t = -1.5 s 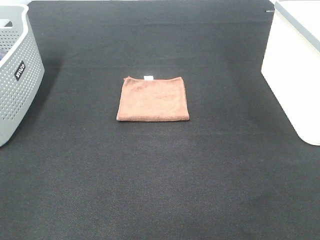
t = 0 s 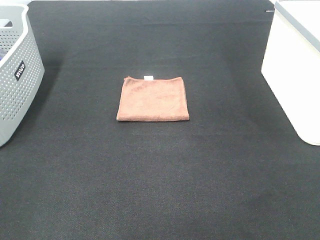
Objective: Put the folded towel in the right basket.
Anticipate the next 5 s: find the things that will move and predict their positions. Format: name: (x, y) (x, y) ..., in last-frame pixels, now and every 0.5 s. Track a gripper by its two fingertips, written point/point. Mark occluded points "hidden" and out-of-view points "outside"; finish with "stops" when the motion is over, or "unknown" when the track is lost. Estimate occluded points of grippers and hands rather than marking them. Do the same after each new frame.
black robot gripper: outside outside outside outside outside outside outside outside outside (195, 55)/(218, 60) (180, 77)/(200, 83)

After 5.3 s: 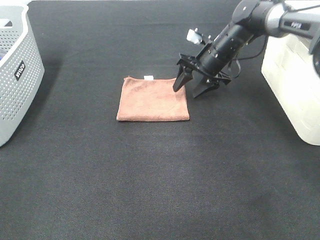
folded orange towel: (153, 100) (153, 99) (154, 99) (167, 85) (202, 37) (243, 13) (286, 6) hidden hidden hidden hidden
black robot gripper: (175, 91)/(194, 97) (173, 96)/(189, 101) (175, 95)/(180, 94) (175, 67)/(177, 66) outside outside outside outside outside outside outside

